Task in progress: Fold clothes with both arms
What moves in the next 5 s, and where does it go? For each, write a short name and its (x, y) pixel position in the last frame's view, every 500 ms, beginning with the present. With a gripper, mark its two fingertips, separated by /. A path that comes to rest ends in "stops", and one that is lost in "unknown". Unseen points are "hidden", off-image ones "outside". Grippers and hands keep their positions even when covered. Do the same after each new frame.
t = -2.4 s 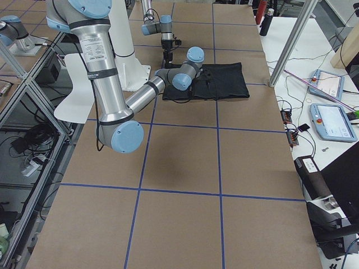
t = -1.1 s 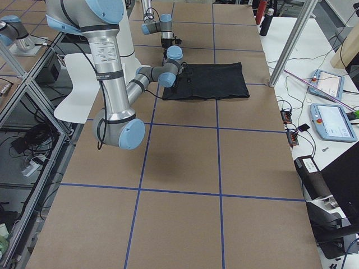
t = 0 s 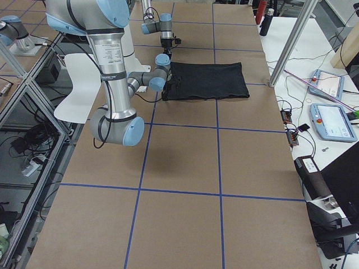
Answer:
black garment: (206, 82) (206, 82) (206, 82) (205, 81) (204, 80) (200, 80) (195, 81) (196, 81) (204, 80) (209, 80) (209, 80)
robot's left gripper: (168, 66)/(168, 66) (168, 66)/(168, 66) (168, 66)/(168, 66) (168, 66)/(168, 66) (167, 62)/(167, 62) (159, 61)/(160, 61) (153, 59)/(153, 59) (169, 53)/(169, 53) (199, 51)/(199, 51) (215, 51)/(215, 51) (219, 54)/(219, 54)
robot's right gripper: (170, 89)/(166, 99) (170, 91)/(167, 100) (169, 94)/(168, 97) (169, 93)/(169, 93) (165, 90)/(165, 90) (154, 89)/(154, 89) (153, 86)/(153, 87) (175, 83)/(174, 84) (199, 80)/(199, 81) (216, 83)/(216, 84) (220, 85)/(220, 85)

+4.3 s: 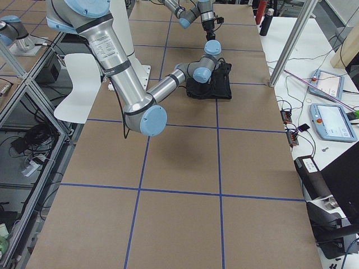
robot's left gripper: (211, 49)/(211, 49) (218, 53)/(218, 53) (220, 54)/(222, 54) (221, 51)/(226, 51) stops
robot's right gripper: (210, 82)/(210, 82) (220, 85)/(220, 85) (221, 85)/(221, 85) (223, 78)/(220, 88) (216, 76)/(214, 88) (206, 80)/(207, 89) (206, 84)/(207, 92) (208, 85)/(210, 92) (210, 85)/(211, 91) (211, 86)/(212, 92) (211, 90)/(211, 90)

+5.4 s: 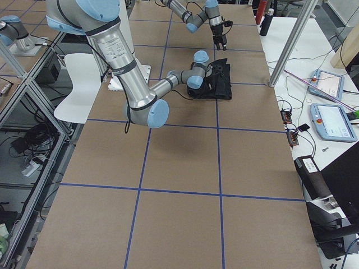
robot's left gripper: (219, 50)/(224, 51) (218, 50)/(224, 51) (218, 50)/(223, 51) (218, 50)/(223, 50) (220, 44)/(225, 44) (219, 34)/(221, 35) (222, 21)/(223, 24) (222, 6)/(220, 12) (219, 3)/(216, 10) (215, 1)/(211, 8) outside/(205, 4)
robot's right gripper: (212, 88)/(212, 88) (217, 84)/(217, 84) (219, 86)/(219, 86) (221, 85)/(221, 88) (227, 82)/(230, 93) (230, 99)/(233, 111) (221, 120)/(224, 134) (216, 141)/(217, 155) (214, 166)/(214, 183) (207, 183)/(208, 203) (198, 186)/(197, 207)

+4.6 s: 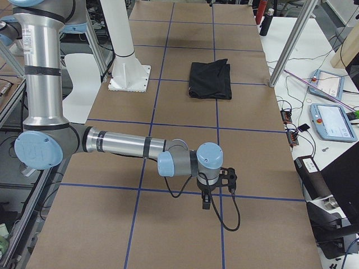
robot's left gripper: (214, 0)/(211, 7) outside/(204, 4) (202, 0)/(200, 5) (200, 0)/(197, 5) outside/(196, 4) outside/(196, 4) outside/(197, 1) outside stops
robot's right gripper: (206, 184)/(206, 204) (197, 186)/(195, 207) (193, 174)/(190, 194) (196, 161)/(193, 180) (198, 161)/(197, 180) (197, 168)/(196, 187) (198, 170)/(195, 189) stops

